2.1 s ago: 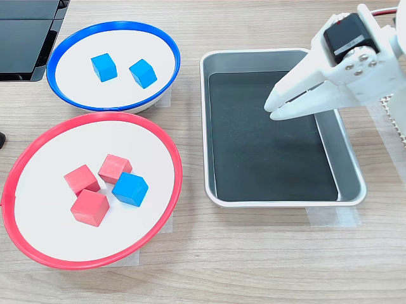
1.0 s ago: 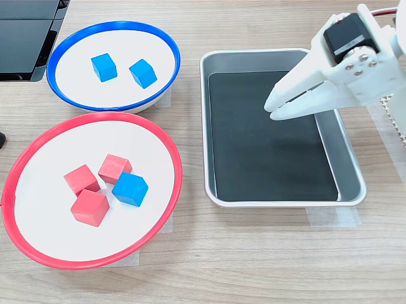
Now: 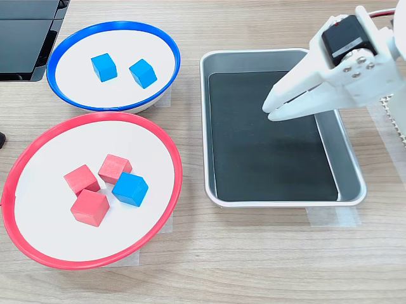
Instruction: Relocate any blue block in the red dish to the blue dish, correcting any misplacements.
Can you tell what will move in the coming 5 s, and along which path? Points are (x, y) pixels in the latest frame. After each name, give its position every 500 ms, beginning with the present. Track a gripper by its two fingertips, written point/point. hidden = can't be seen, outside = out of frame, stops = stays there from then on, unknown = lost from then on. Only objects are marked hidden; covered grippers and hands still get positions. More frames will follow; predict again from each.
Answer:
gripper: (254, 132)/(254, 131) (221, 89)/(221, 89) (169, 103)/(162, 87) (146, 119)/(130, 92) (153, 171)/(138, 150) (165, 176)/(149, 157) (155, 186)/(140, 168) (153, 201)/(139, 183) (156, 212)/(142, 195) (155, 209)/(144, 195) (152, 206)/(143, 194)

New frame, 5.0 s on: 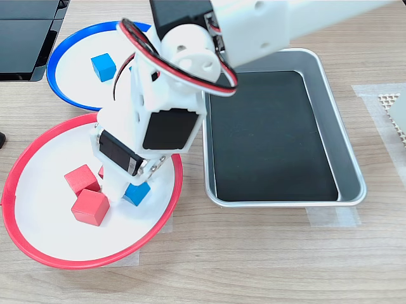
blue block: (133, 189) (131, 188) (112, 108) (106, 44) (127, 33) (133, 34) (118, 59) (118, 76) (112, 79) (107, 81) (103, 83)
gripper: (152, 206)/(143, 194) (147, 212)/(147, 211) (104, 196)/(104, 195) (159, 59)/(159, 58) (163, 54)/(163, 54) (134, 70)/(134, 70) (118, 97)/(118, 96) (125, 104)/(127, 97) (122, 91)/(122, 89) (201, 94)/(201, 94) (253, 127)/(254, 127)

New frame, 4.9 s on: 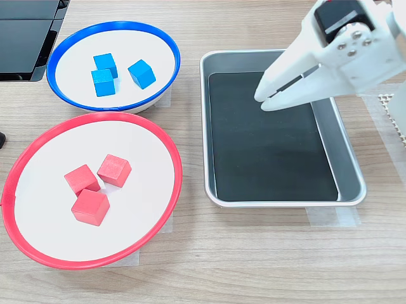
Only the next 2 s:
gripper: (248, 124)/(248, 124) (265, 133)/(265, 133) stops

